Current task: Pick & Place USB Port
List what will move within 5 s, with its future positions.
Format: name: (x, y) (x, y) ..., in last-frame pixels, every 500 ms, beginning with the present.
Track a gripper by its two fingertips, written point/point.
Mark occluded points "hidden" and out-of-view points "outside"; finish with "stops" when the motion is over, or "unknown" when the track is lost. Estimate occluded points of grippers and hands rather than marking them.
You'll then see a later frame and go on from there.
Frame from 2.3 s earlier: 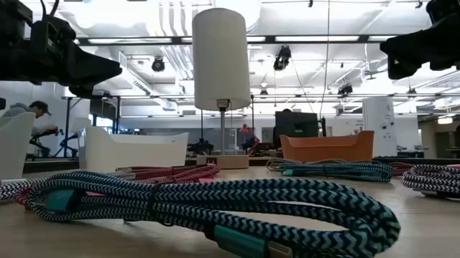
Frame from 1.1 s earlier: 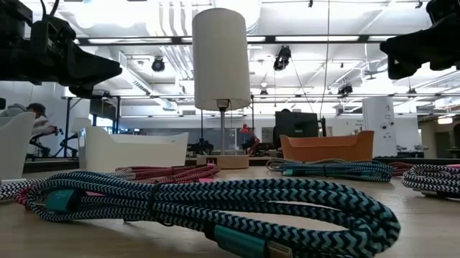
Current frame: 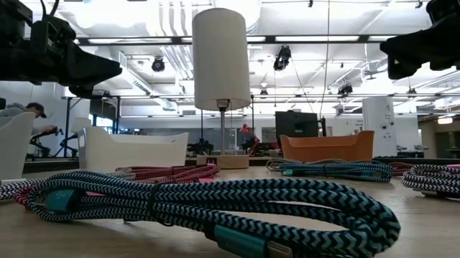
black-and-white braided USB cable: (61, 183) (61, 183) (61, 183) (61, 183) (61, 183) (61, 183) (61, 183) (61, 183) (61, 183) (64, 181) (80, 157)
robot's left gripper: (121, 79)/(118, 75) (121, 77)/(119, 74) (122, 72)/(121, 69) (121, 71)/(118, 66) (135, 46)/(130, 32) (152, 44)/(147, 29) (140, 83)/(137, 70) (122, 131)/(123, 122) (107, 171)/(110, 168) (105, 181)/(107, 182) (130, 159)/(131, 158)
robot's right gripper: (386, 45)/(382, 47) (386, 39)/(382, 43) (384, 39)/(380, 43) (376, 20)/(373, 24) outside outside/(312, 9) (303, 10)/(301, 21) (298, 28)/(296, 36) stops

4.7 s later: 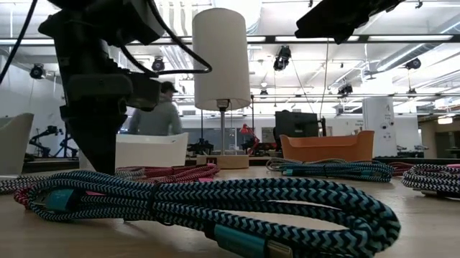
black-and-white braided USB cable: (66, 180) (90, 142) (72, 56) (22, 73) (1, 122) hidden hidden hidden hidden hidden hidden
white plastic bin: (6, 149) (2, 153) (2, 153) (2, 153) (2, 153) (2, 153) (9, 154) (26, 155) (30, 155) stops
robot's left gripper: (109, 178)/(110, 178) (145, 134)/(145, 134) (122, 56)/(122, 56) (34, 68)/(34, 68) outside outside (7, 160)/(14, 158) (63, 141)/(68, 140) (88, 87)/(91, 83) (97, 78)/(100, 74) (105, 73)/(108, 69)
robot's right gripper: (297, 27)/(296, 36) (297, 27)/(296, 36) (297, 28)/(296, 36) (299, 32)/(297, 40) (300, 35)/(298, 43) (299, 34)/(297, 42) (298, 31)/(296, 39) (301, 27)/(298, 39) (352, 72)/(345, 90) (386, 110)/(381, 123) (432, 157)/(429, 161)

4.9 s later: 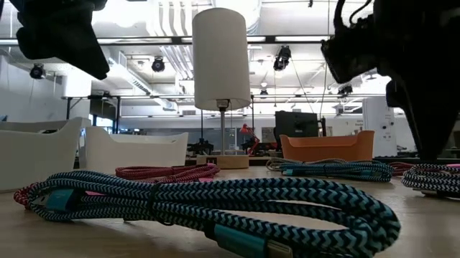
black-and-white braided USB cable: (449, 181) (451, 181) (426, 136) (361, 78) (313, 75) (281, 62) (260, 54) (246, 60) (245, 59) (243, 60) (239, 70)
robot's left gripper: (105, 74)/(108, 69) (106, 73)/(109, 68) (107, 72)/(110, 68) (123, 58)/(125, 53) (148, 35)/(148, 30) (166, 48)/(165, 41) (202, 40)/(203, 24) (227, 62)/(230, 49) (242, 54)/(246, 41) (245, 44)/(246, 42) (241, 58)/(242, 57)
robot's right gripper: (428, 150)/(426, 156) (446, 176)/(445, 176) (430, 155)/(430, 156) (305, 39)/(305, 40) (273, 34)/(273, 34) (274, 24)/(274, 24) (254, 17)/(254, 17) (237, 22)/(237, 22) (235, 21)/(235, 21) (235, 21)/(235, 21) (236, 25)/(239, 34)

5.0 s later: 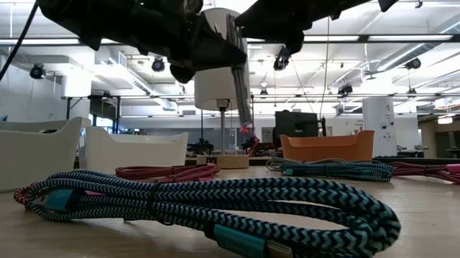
black-and-white braided USB cable: (239, 70) (167, 80) (79, 59) (31, 85) (13, 120) hidden hidden hidden hidden hidden hidden
black-and-white braided USB cable: (307, 166) (307, 166) (307, 166) (307, 166) (307, 166) (307, 166) (307, 166) (307, 166) (307, 165) (307, 163) (303, 148)
robot's left gripper: (241, 58)/(242, 57) (178, 70)/(178, 69) (103, 57)/(103, 55) (19, 88)/(19, 87) outside outside (36, 104)/(37, 94) (114, 51)/(115, 42) (120, 52)/(121, 44) stops
robot's right gripper: (236, 25)/(239, 34) (237, 28)/(241, 40) (238, 29)/(242, 41) (238, 30)/(242, 42) (238, 30)/(242, 42) (238, 30)/(242, 42) (244, 48)/(248, 58) (279, 121)/(284, 122) (297, 167)/(305, 164) (300, 169)/(304, 167) (296, 150)/(297, 150)

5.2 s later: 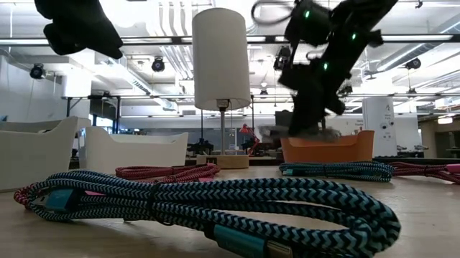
black-and-white braided USB cable: (299, 134) (273, 72) (244, 51) (244, 28) (244, 25) (244, 22) (223, 26) (169, 41) (105, 47) (26, 39) hidden
robot's left gripper: (120, 53)/(121, 45) (140, 36)/(141, 28) (177, 37)/(181, 30) (204, 23)/(206, 16) (218, 6)/outside outside (217, 2)/(217, 1) (172, 32)/(172, 31) (121, 26)/(121, 25) (32, 31)/(31, 30) outside
robot's right gripper: (291, 134)/(292, 134) (265, 71)/(265, 72) (236, 49)/(237, 50) (235, 22)/(235, 24) (234, 13)/(234, 15) (233, 11)/(233, 13) (235, 12)/(235, 25) (237, 14)/(236, 30) (239, 20)/(238, 36) stops

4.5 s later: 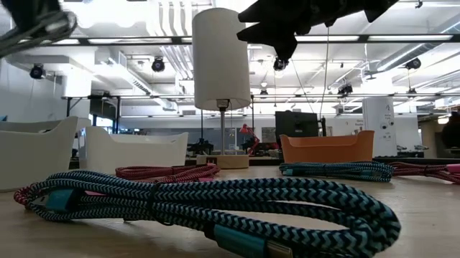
robot's left gripper: (32, 31)/(31, 30) outside outside outside (37, 96)/(32, 91) (107, 69)/(106, 65) (115, 65)/(115, 60) (123, 63)/(123, 59) (124, 62)/(124, 58) (126, 60)/(127, 55) (127, 59)/(128, 54)
robot's right gripper: (239, 20)/(238, 36) (239, 20)/(238, 36) (239, 20)/(238, 36) (239, 20)/(238, 36) (240, 25)/(239, 40) (269, 85)/(272, 95) (297, 124)/(303, 129) (308, 145)/(314, 150) (313, 154)/(318, 157) (299, 152)/(304, 155) (302, 181)/(307, 178)

